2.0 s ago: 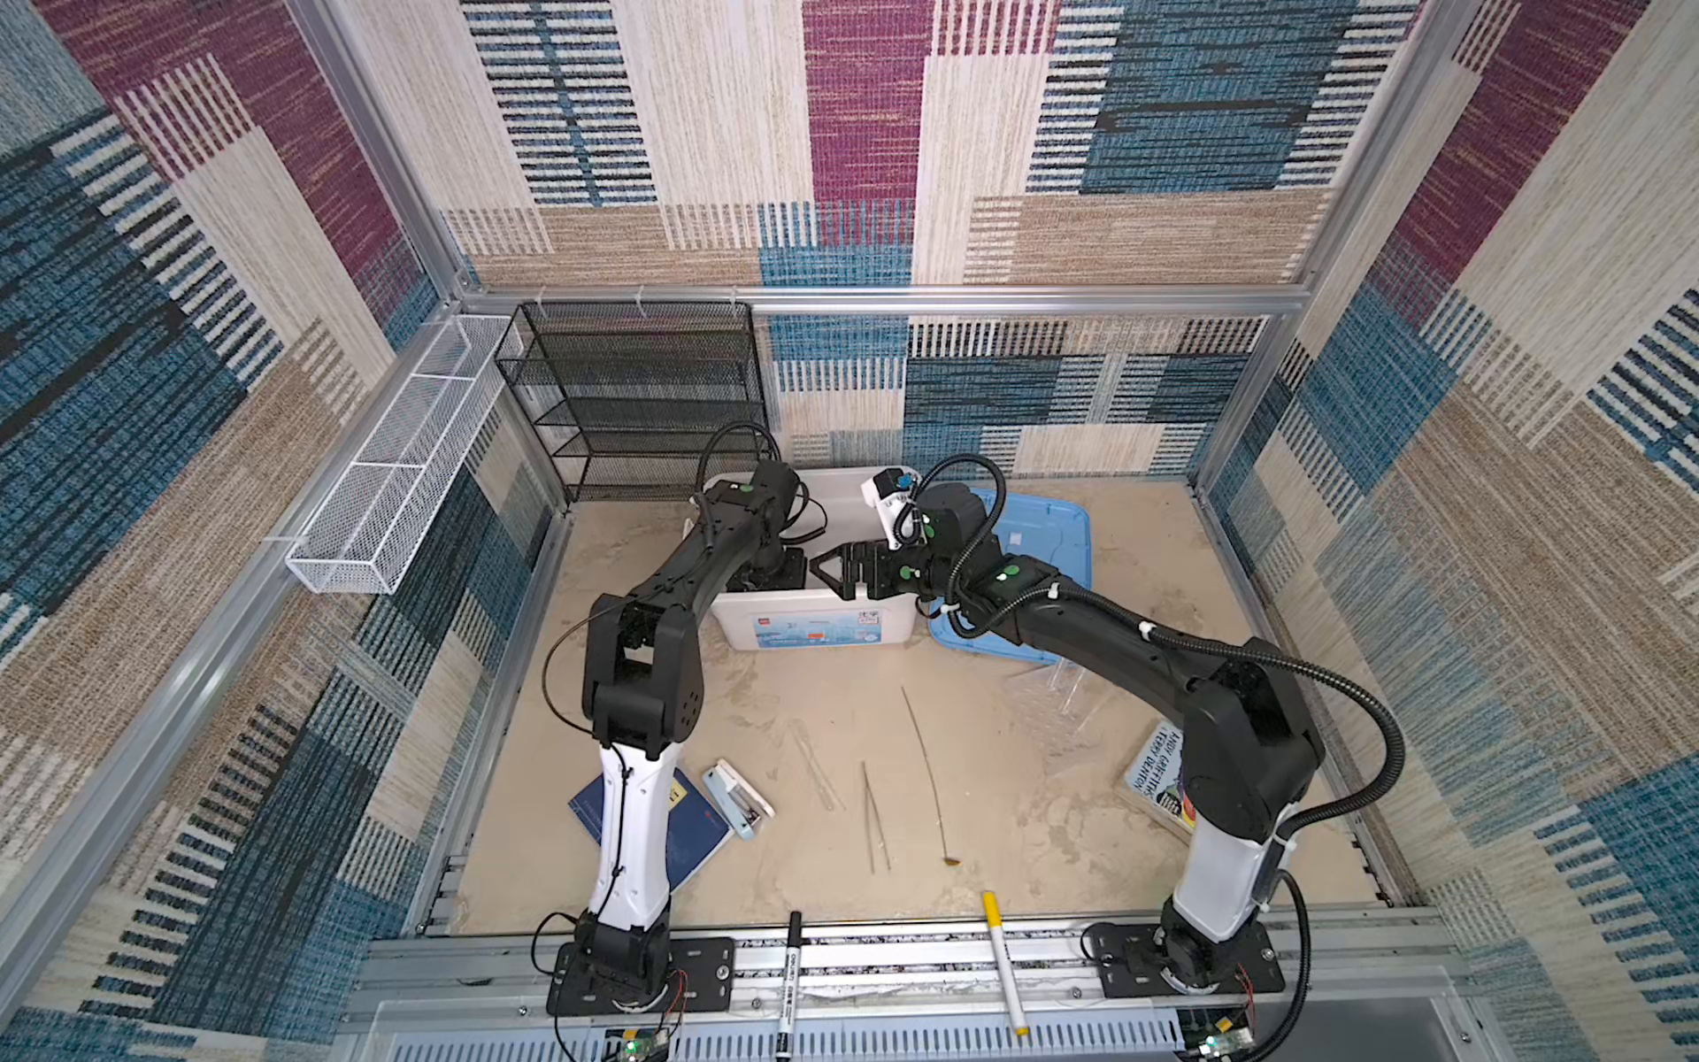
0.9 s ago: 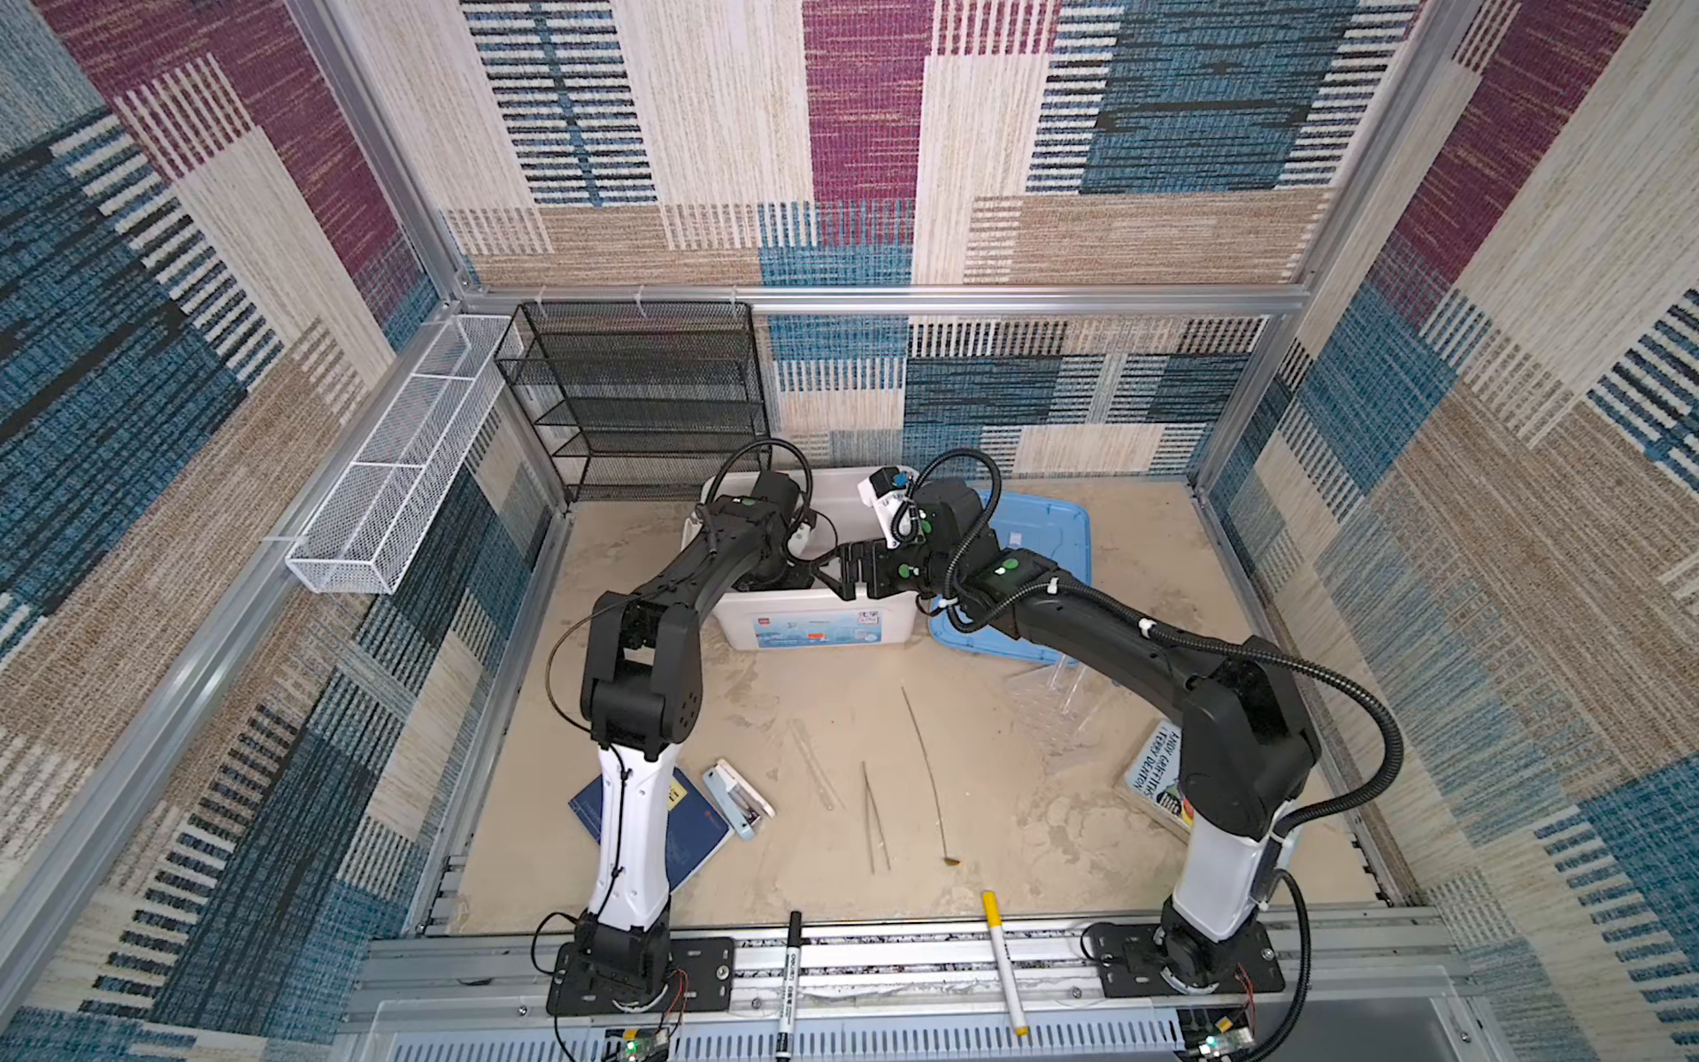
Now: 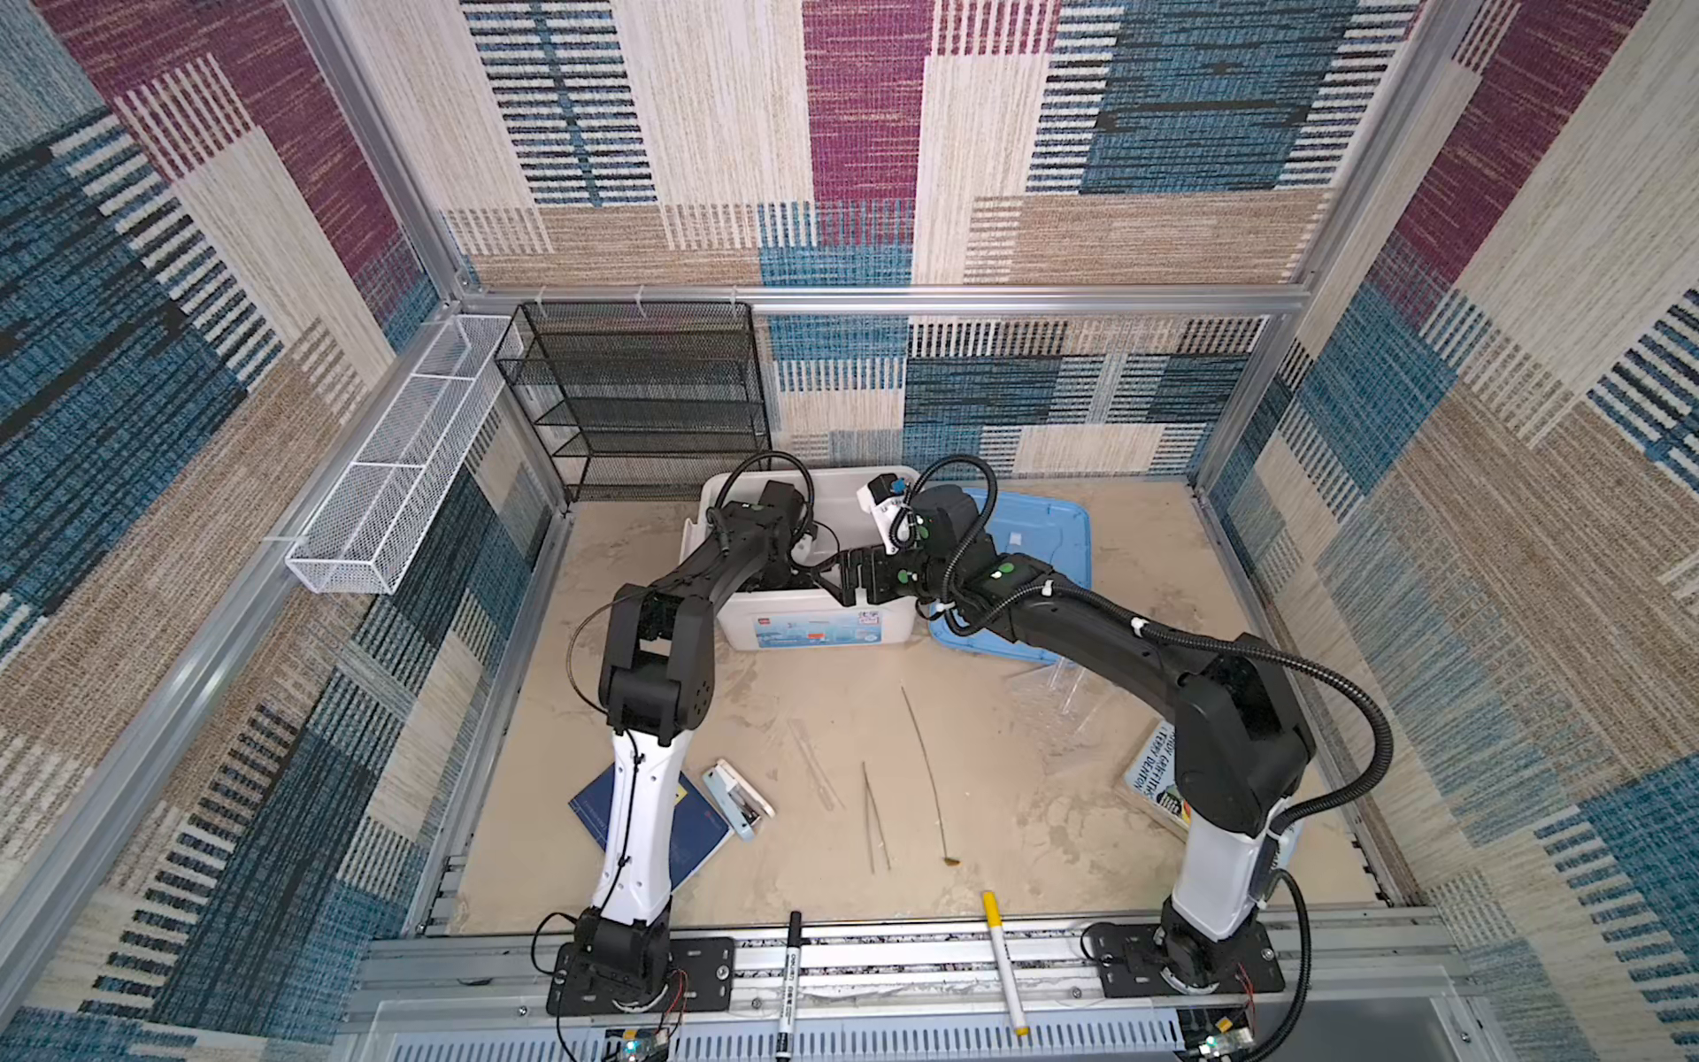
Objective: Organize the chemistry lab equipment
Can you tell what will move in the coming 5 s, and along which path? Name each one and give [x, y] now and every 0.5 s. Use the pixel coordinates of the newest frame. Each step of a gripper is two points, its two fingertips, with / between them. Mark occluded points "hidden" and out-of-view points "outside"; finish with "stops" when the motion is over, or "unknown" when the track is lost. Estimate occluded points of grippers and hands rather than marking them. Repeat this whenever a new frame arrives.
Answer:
robot's left gripper: [765, 602]/[803, 618] [761, 591]/[814, 611] [757, 553]/[814, 571] [752, 534]/[818, 537] [723, 608]/[793, 607] [708, 638]/[776, 623] [747, 703]/[810, 682] [793, 792]/[862, 784] [827, 807]/[882, 803] [850, 807]/[900, 804] [857, 812]/[895, 810]
robot's right gripper: [813, 573]/[861, 562] [813, 572]/[862, 562] [823, 562]/[873, 548] [872, 573]/[924, 542] [905, 612]/[959, 578] [930, 648]/[981, 607] [924, 671]/[967, 637] [918, 687]/[966, 662] [924, 682]/[976, 665] stops

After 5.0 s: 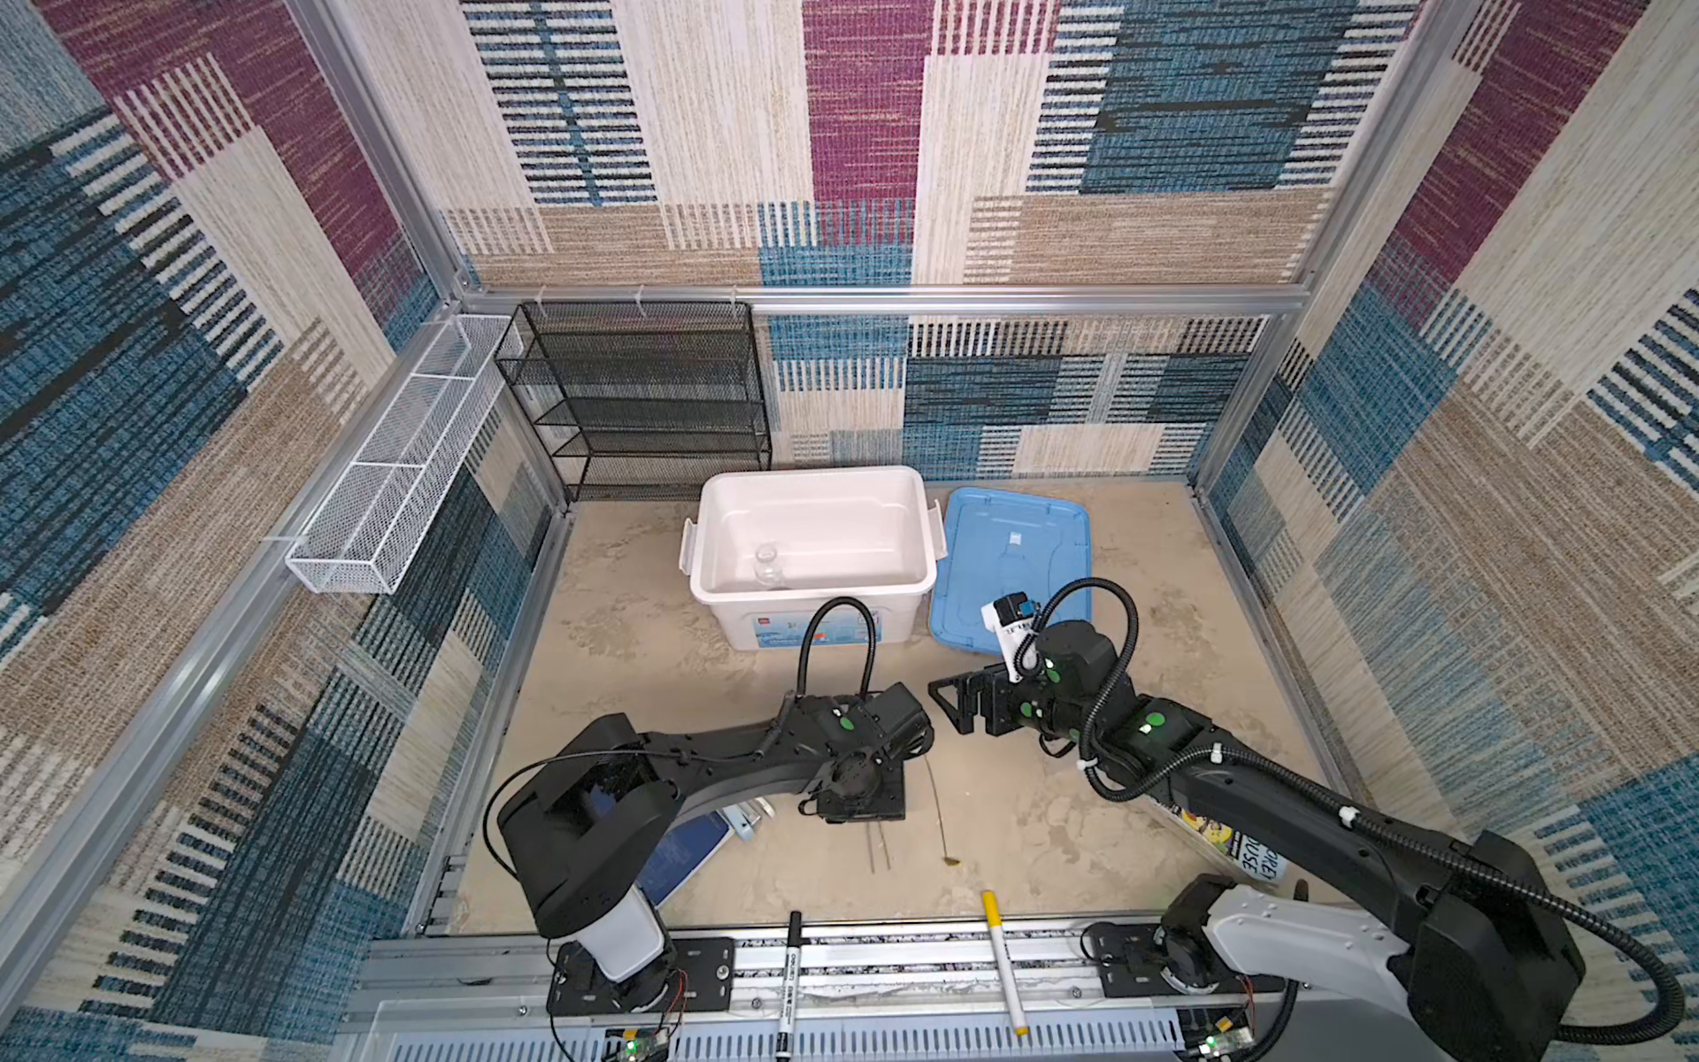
long thin metal spatula: [932, 775] [932, 775] [932, 775] [932, 775] [931, 776] [925, 778] [922, 778] [926, 771] [922, 755] [883, 695] [805, 598]
robot's left gripper: [858, 812]/[896, 810] [849, 805]/[891, 803] [877, 772]/[921, 773] [906, 775]/[942, 772] [912, 777]/[939, 776] [918, 781]/[923, 781] [922, 777]/[923, 777] [928, 766]/[929, 766] [931, 745]/[932, 746] [898, 672]/[899, 672] [842, 567]/[843, 567]
robot's right gripper: [930, 689]/[984, 674] [929, 685]/[982, 671] [952, 671]/[1011, 666] [997, 656]/[1063, 659] [1005, 661]/[1075, 659] [1018, 661]/[1090, 659] [1012, 654]/[1082, 653] [1003, 650]/[1070, 648] [998, 651]/[1064, 646] [981, 652]/[1040, 625] [940, 596]/[998, 569]

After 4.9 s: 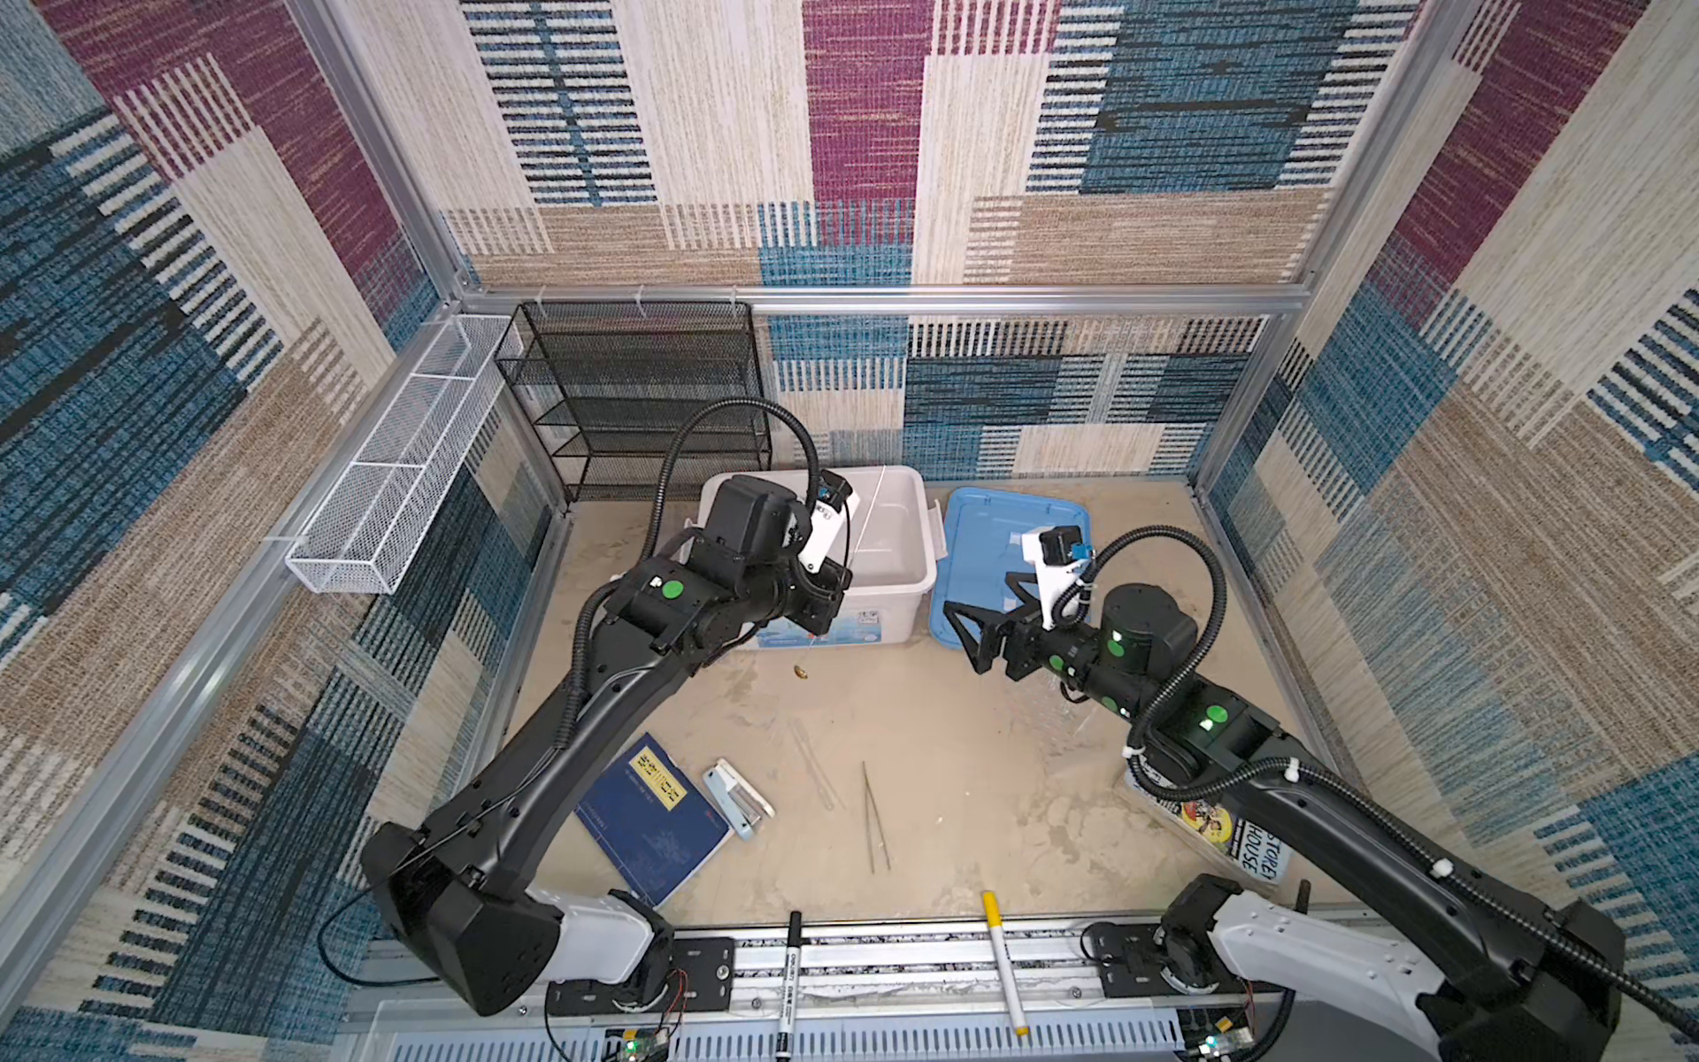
long thin metal spatula: [807, 608] [789, 531] hidden hidden hidden hidden hidden hidden hidden hidden hidden
robot's left gripper: [846, 578]/[847, 579] [826, 496]/[827, 497] [831, 511]/[831, 512] [824, 540]/[824, 541] [821, 573]/[821, 574] [824, 584]/[824, 585] [833, 596]/[833, 597] [838, 597]/[839, 598] [839, 591]/[842, 602] [829, 559]/[838, 590] [815, 496]/[837, 557]
robot's right gripper: [947, 607]/[1006, 579] [934, 538]/[988, 520] [920, 514]/[974, 492] [891, 517]/[941, 494] [887, 526]/[936, 502] [886, 538]/[935, 515] [887, 550]/[935, 527] [886, 554]/[934, 532] [886, 554]/[934, 532] [887, 545]/[935, 524] [902, 535]/[953, 513]

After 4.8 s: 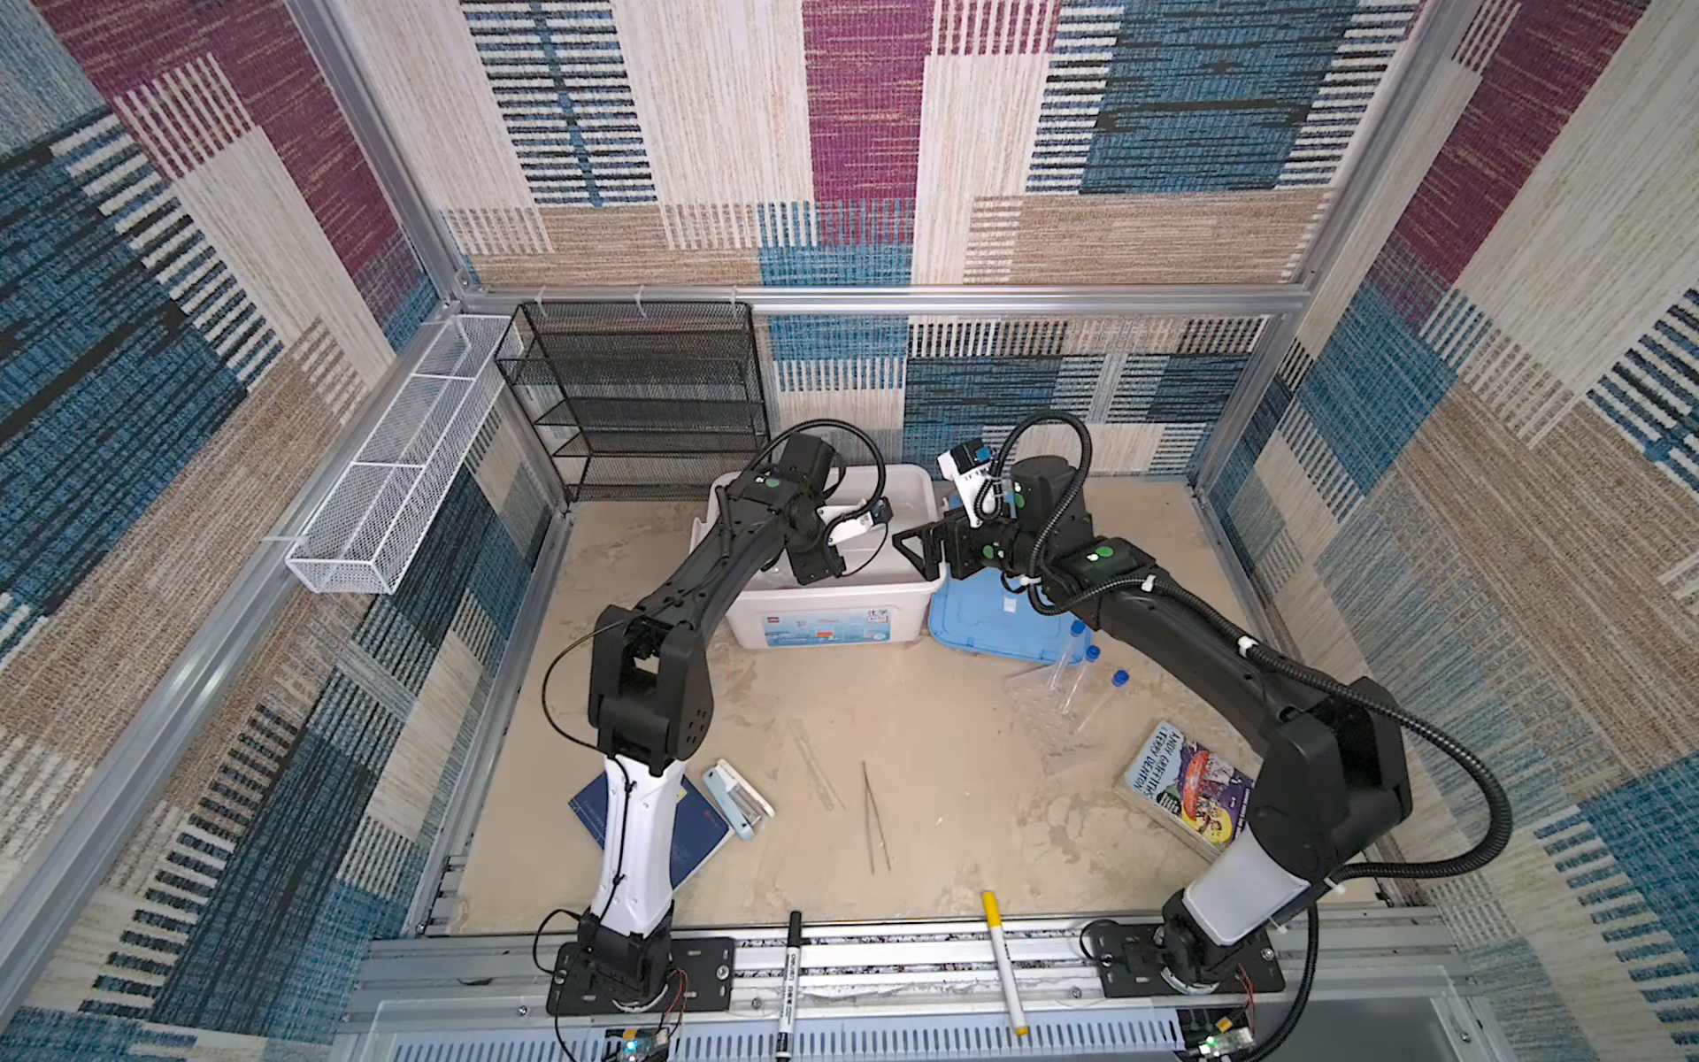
metal tweezers: [873, 818] [873, 818] [873, 818] [873, 818] [873, 818] [873, 818] [872, 818] [865, 818] [859, 811] [861, 763] [851, 655]
robot's left gripper: [821, 530]/[833, 571] [810, 466]/[845, 527] [802, 494]/[868, 523] [823, 666]/[876, 658] [845, 779]/[886, 774] [855, 797]/[886, 795] [858, 806]/[885, 808] [859, 808]/[869, 809] [861, 808]/[864, 808] [870, 751]/[872, 751] [846, 627]/[848, 626]
robot's right gripper: [895, 539]/[944, 517] [919, 534]/[971, 513] [929, 586]/[977, 555] [909, 667]/[957, 633] [924, 691]/[973, 661] [929, 721]/[978, 693] [934, 719]/[985, 692] [934, 720]/[985, 692] [933, 721]/[983, 693] [933, 709]/[981, 680] [931, 631]/[984, 604]

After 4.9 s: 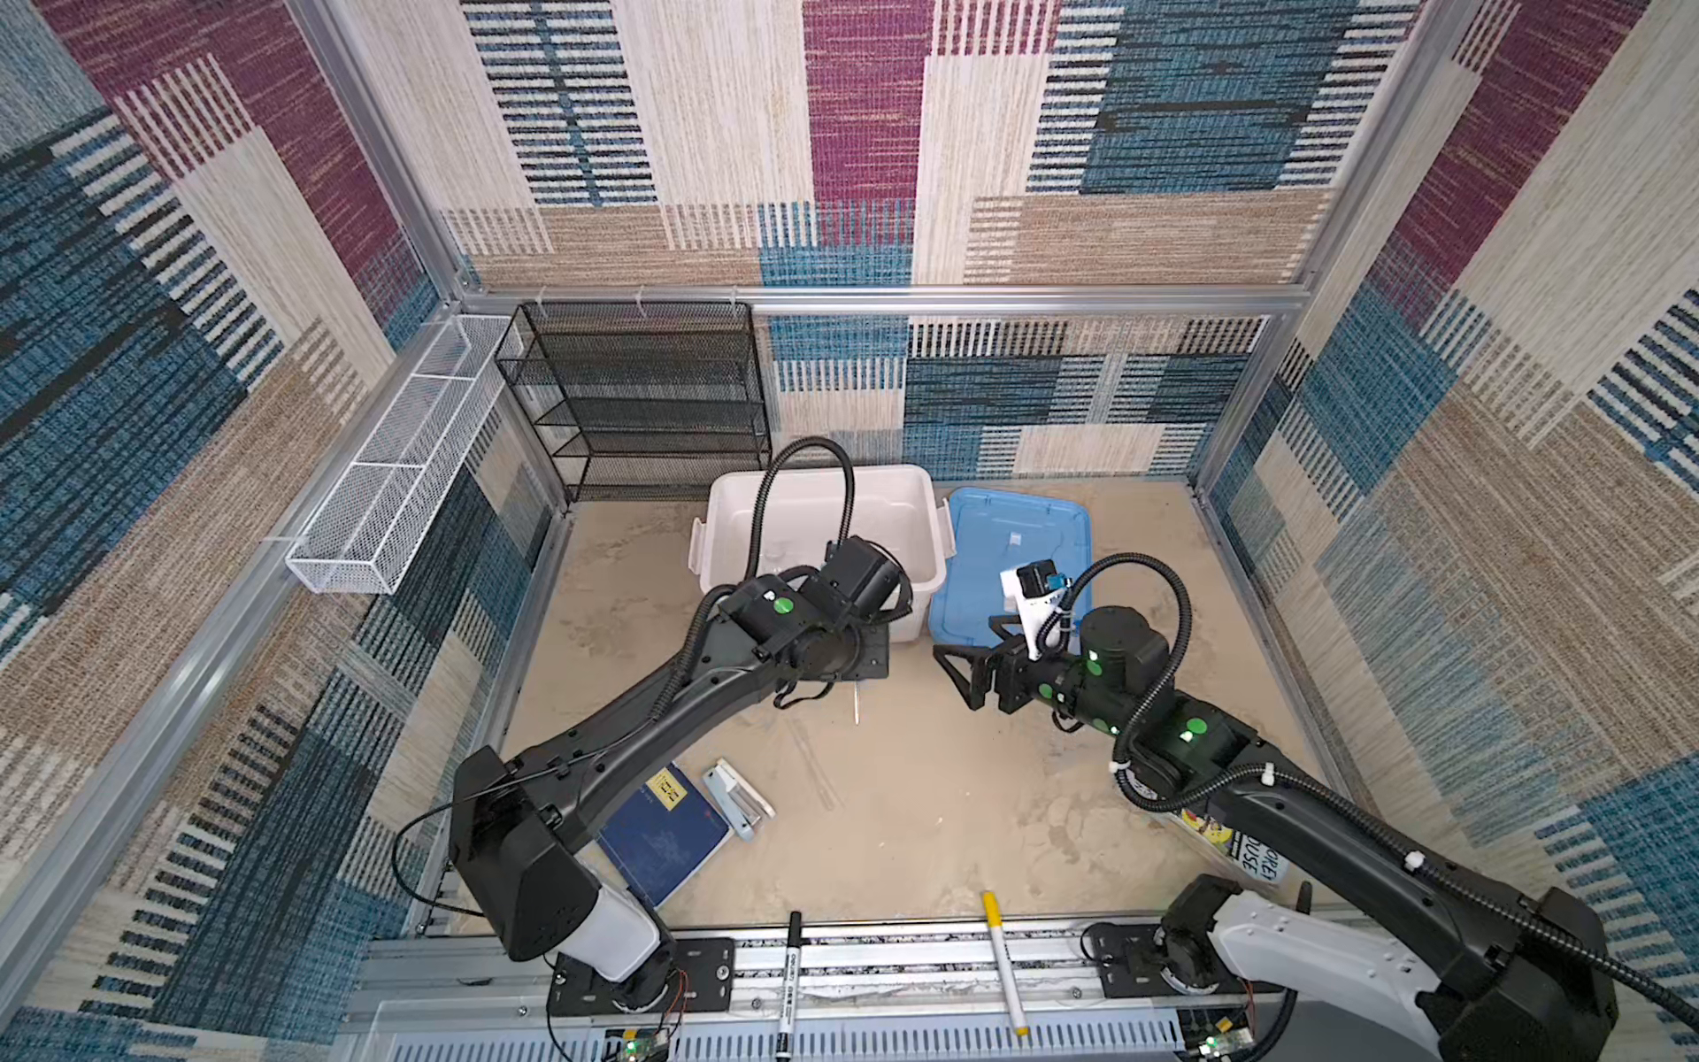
metal tweezers: [855, 672] [837, 589] [825, 525] [834, 537] [833, 552] [832, 563] [831, 576] hidden hidden [828, 581] [828, 581]
robot's left gripper: [858, 653]/[859, 653] [818, 546]/[819, 546] [827, 501]/[829, 501] [830, 520]/[831, 520] [835, 543]/[836, 542] [832, 555]/[833, 555] [832, 566]/[833, 566] [831, 578]/[833, 578] [824, 580]/[836, 579] [808, 562]/[845, 560] [799, 536]/[863, 529]
robot's right gripper: [935, 650]/[988, 623] [901, 572]/[955, 549] [886, 535]/[940, 518] [864, 519]/[917, 500] [858, 530]/[909, 507] [853, 535]/[902, 510] [849, 545]/[897, 519] [847, 547]/[894, 521] [848, 548]/[895, 523] [850, 541]/[898, 515] [870, 534]/[922, 508]

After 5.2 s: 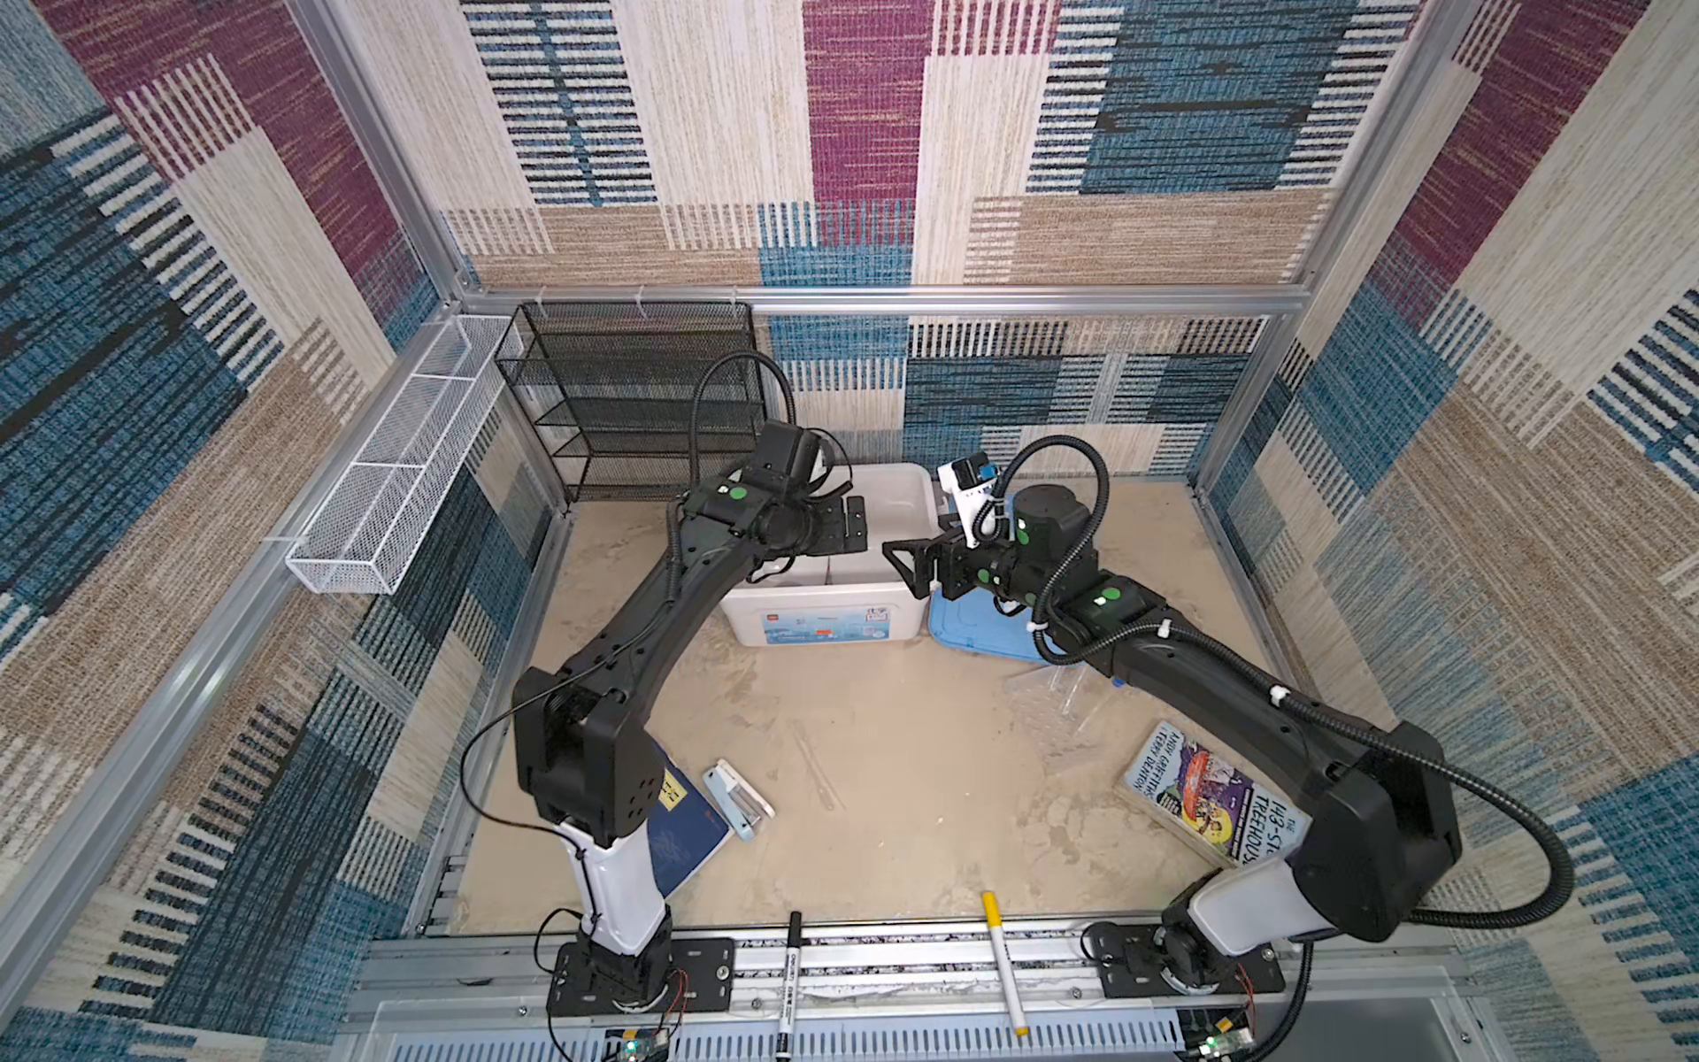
clear plastic pipette: [815, 765] [815, 765] [815, 765] [815, 765] [815, 765] [813, 765] [806, 765] [806, 758] [809, 721] [824, 625] [851, 530]
robot's left gripper: [798, 538]/[864, 530] [776, 619]/[834, 602] [779, 705]/[817, 686] [793, 727]/[816, 715] [795, 728]/[812, 720] [800, 730]/[811, 725] [803, 732]/[812, 728] [809, 726]/[810, 726] [810, 701]/[810, 700] [813, 581]/[814, 581] [855, 477]/[856, 476]
robot's right gripper: [887, 546]/[940, 521] [881, 620]/[930, 587] [864, 679]/[914, 643] [865, 686]/[918, 651] [868, 684]/[922, 650] [873, 685]/[928, 651] [876, 685]/[931, 651] [878, 683]/[933, 650] [884, 672]/[943, 641] [932, 602]/[996, 585] [965, 517]/[1027, 509]

